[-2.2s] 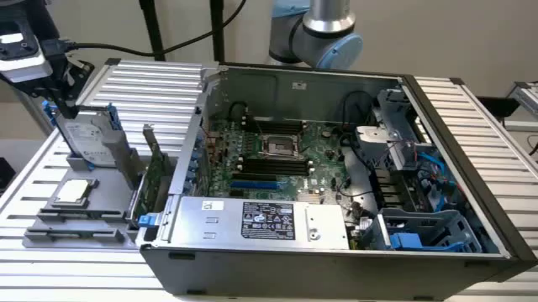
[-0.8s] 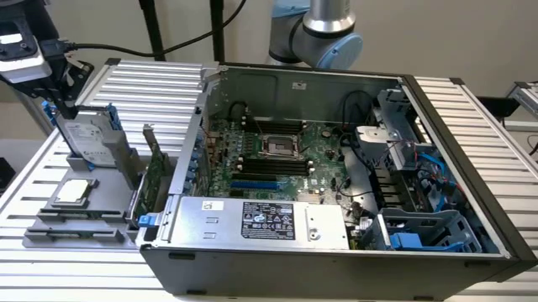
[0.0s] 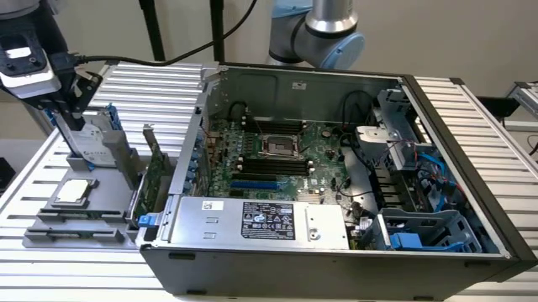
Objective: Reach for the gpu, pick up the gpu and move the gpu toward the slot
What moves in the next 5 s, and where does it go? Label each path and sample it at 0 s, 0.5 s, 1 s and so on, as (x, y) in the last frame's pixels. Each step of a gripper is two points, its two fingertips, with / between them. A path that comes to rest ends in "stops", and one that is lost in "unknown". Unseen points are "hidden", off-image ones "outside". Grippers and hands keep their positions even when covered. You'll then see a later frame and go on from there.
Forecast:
black two-finger gripper: (73, 129)/(80, 128) (87, 135)/(94, 134) (102, 140)/(108, 139) (113, 145)/(118, 144) (119, 148)/(124, 147) (125, 151)/(130, 151) (127, 153)/(133, 152) (126, 152)/(134, 152) (119, 151)/(140, 150) (118, 154)/(141, 153) (118, 159)/(141, 157)

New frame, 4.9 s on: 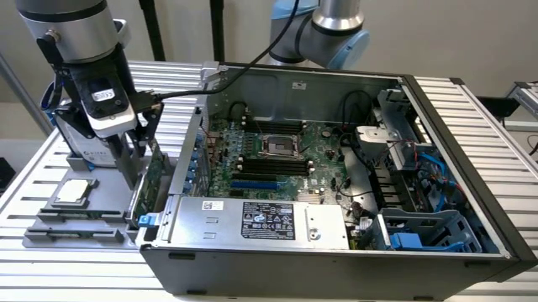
black two-finger gripper: (118, 158)/(141, 156) (118, 162)/(142, 161) (119, 167)/(143, 166) (119, 172)/(143, 171) (121, 176)/(145, 175) (124, 181)/(148, 180) (127, 185)/(150, 184) (129, 188)/(152, 187) stops

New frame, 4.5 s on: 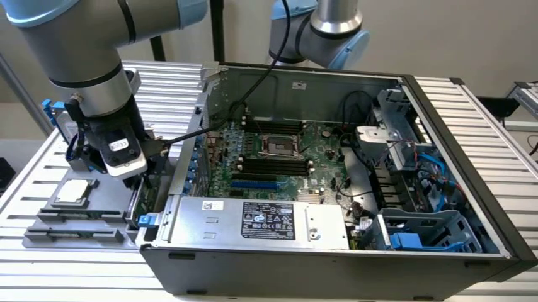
green graphics card: (148, 185) (148, 185) (148, 185) (148, 185) (148, 185) (147, 185) (146, 185) (144, 183) (141, 181) (139, 178) (136, 176)
black two-finger gripper: (131, 189)/(154, 188) (132, 189)/(154, 188) (133, 189)/(154, 188) (134, 189)/(151, 188) (135, 189)/(150, 188) (135, 189)/(148, 188) (134, 189)/(146, 188) (133, 184)/(145, 183) (132, 180)/(143, 179) (130, 175)/(142, 174) (129, 170)/(140, 169)

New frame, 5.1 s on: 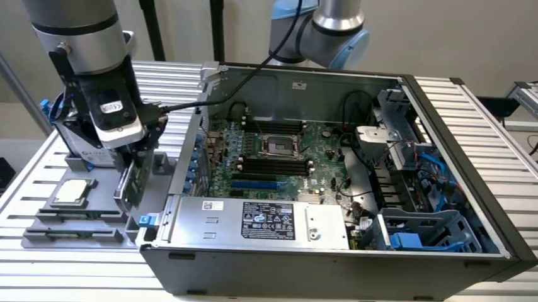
green graphics card: (135, 174) (133, 167) (132, 157) (133, 148) (139, 138) (150, 129) (163, 122) (177, 117) (195, 118) (214, 119) (233, 122)
black two-finger gripper: (128, 168)/(140, 167) (126, 158)/(138, 157) (124, 147)/(137, 146) (125, 136)/(138, 135) (130, 124)/(144, 124) (141, 112)/(156, 111) (156, 103)/(171, 103) (172, 98)/(187, 98) (191, 99)/(206, 99) (209, 100)/(224, 101) (228, 103)/(243, 104)

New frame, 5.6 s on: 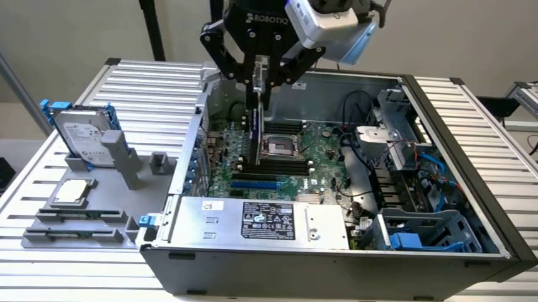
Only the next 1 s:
green graphics card: (257, 127) (274, 130) (284, 132)
black two-finger gripper: (251, 108)/(266, 109) (268, 112)/(282, 113) (278, 115)/(293, 116)

